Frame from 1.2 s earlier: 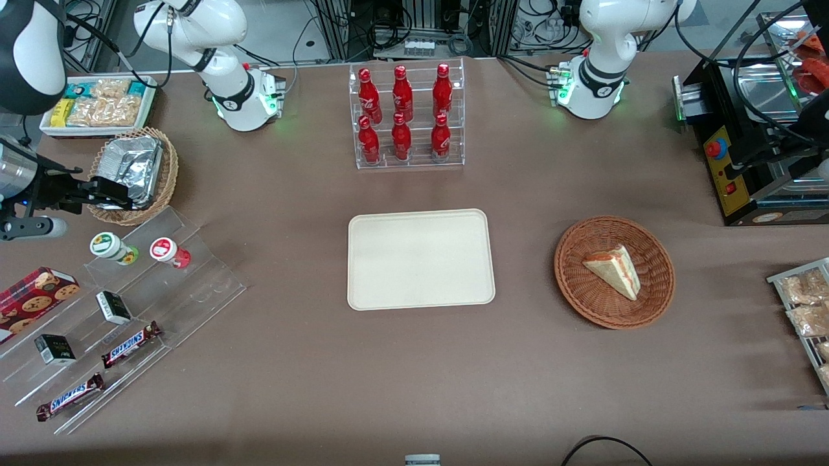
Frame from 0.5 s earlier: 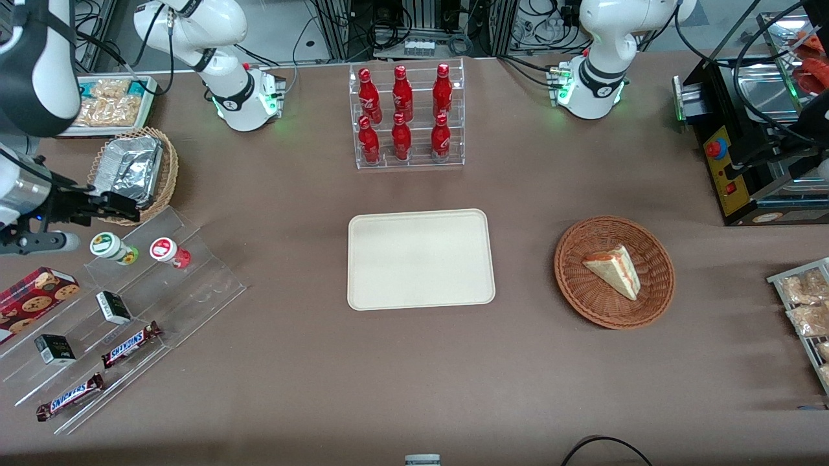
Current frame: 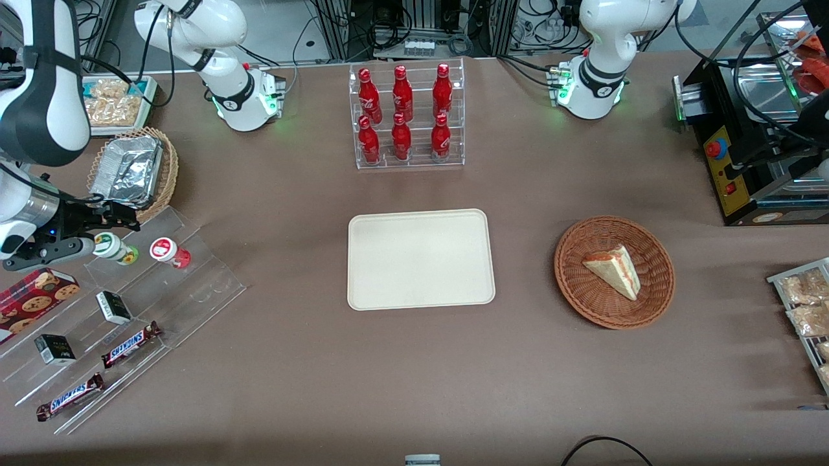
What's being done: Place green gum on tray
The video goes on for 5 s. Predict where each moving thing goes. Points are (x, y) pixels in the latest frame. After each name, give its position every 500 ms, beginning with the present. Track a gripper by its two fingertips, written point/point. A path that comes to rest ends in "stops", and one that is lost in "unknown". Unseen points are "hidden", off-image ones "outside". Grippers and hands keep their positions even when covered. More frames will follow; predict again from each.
green gum bottle with white lid: (113, 249) (113, 249) (113, 249) (113, 249) (113, 249) (113, 249) (116, 249) (152, 248) hidden hidden hidden
gripper: (96, 240)/(137, 228) (86, 253)/(124, 232) (87, 257)/(123, 232) (91, 257)/(125, 232) (100, 257)/(129, 235) (106, 255)/(126, 239) (101, 258)/(121, 241) (130, 254)/(152, 237) (211, 246)/(233, 231) (294, 240)/(316, 228) (349, 233)/(371, 226)

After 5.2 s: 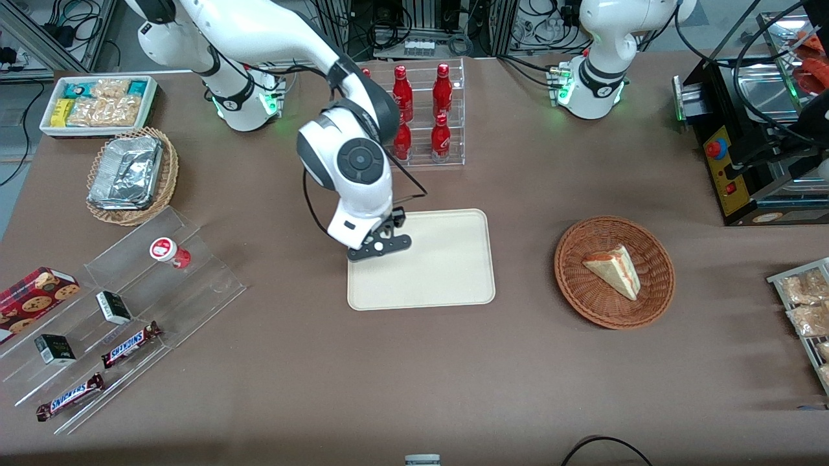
gripper: (363, 238)/(386, 233) (387, 249)/(408, 246) (397, 252)/(418, 250) (402, 253)/(423, 251) (406, 252)/(427, 250) (405, 252)/(433, 249) (404, 253)/(437, 248) (386, 250)/(422, 243) (326, 250)/(365, 240) (237, 270)/(279, 263) (154, 264)/(195, 257)

